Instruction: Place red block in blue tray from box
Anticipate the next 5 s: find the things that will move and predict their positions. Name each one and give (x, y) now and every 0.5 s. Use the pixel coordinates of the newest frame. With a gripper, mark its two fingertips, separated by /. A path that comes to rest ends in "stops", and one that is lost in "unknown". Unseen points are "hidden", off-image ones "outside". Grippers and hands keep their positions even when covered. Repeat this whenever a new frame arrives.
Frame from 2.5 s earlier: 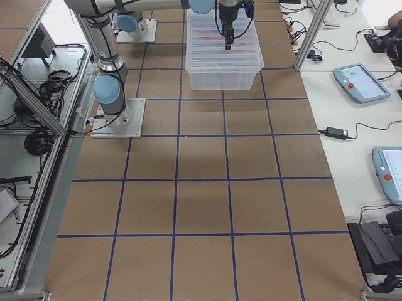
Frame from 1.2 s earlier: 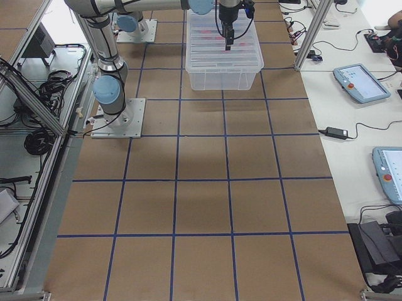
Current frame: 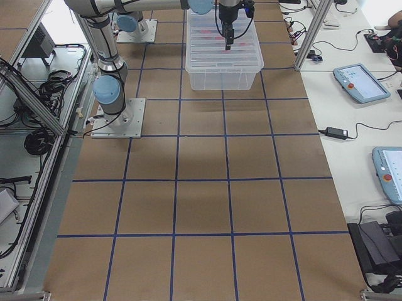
clear plastic box lid: (222, 36) (222, 36) (222, 36) (222, 36) (222, 36) (222, 36) (222, 36) (222, 37) (222, 42) (224, 48) (224, 54)
robot's right gripper: (225, 37)/(228, 49) (225, 37)/(228, 50) (225, 37)/(228, 50) (225, 37)/(228, 50) (225, 37)/(228, 50) (225, 45)/(228, 57) (227, 61)/(230, 73) (230, 66)/(234, 78) (232, 76)/(235, 86) (233, 84)/(236, 95) (234, 93)/(237, 104)

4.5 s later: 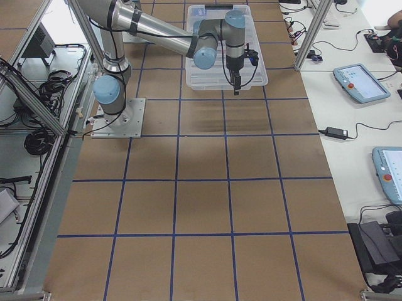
clear plastic box lid: (224, 48) (224, 54) (224, 58) stops
robot's left gripper: outside outside outside outside (222, 4)/(225, 11) (222, 13)/(225, 20) (221, 17)/(224, 24) (220, 18)/(223, 25) (220, 18)/(223, 26) (219, 20)/(222, 27) (218, 24)/(222, 32)
robot's right gripper: (233, 84)/(236, 95) (234, 93)/(237, 104) (234, 98)/(237, 110) (238, 85)/(242, 97) (234, 51)/(237, 64) (228, 46)/(230, 59) (227, 44)/(230, 57) (227, 44)/(229, 57) (224, 44)/(226, 57) stops

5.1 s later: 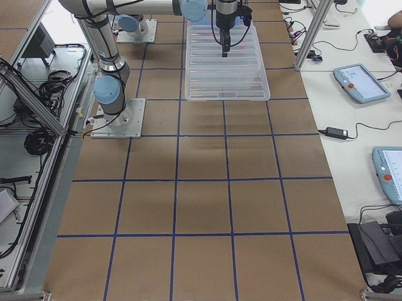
robot's left gripper: (218, 24)/(222, 32) (215, 29)/(219, 37) (214, 34)/(216, 40) (217, 34)/(218, 37) (225, 20)/(226, 22) outside outside (217, 10)/(217, 12) (219, 4)/(218, 9) outside outside
robot's right gripper: (223, 43)/(225, 56) (223, 44)/(225, 57) (223, 44)/(225, 57) (223, 44)/(225, 57) (223, 44)/(225, 57) (223, 44)/(225, 57) (223, 44)/(225, 57) (223, 45)/(225, 58) (225, 55)/(227, 68) (224, 86)/(228, 101) (220, 104)/(224, 119)

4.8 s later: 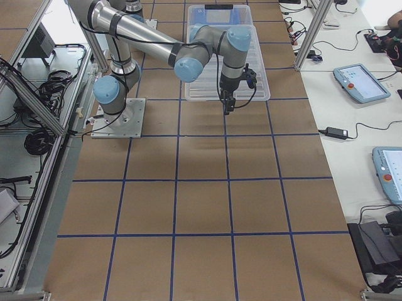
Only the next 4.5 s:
clear plastic box lid: (224, 60) (224, 59) (224, 57) (223, 50) (223, 42) (222, 38) stops
robot's right gripper: (223, 99)/(226, 114) (219, 104)/(223, 119) (221, 98)/(224, 113) (223, 86)/(224, 99) (223, 74)/(225, 87) (224, 72)/(226, 84) (227, 59)/(229, 71) (223, 40)/(226, 52) stops

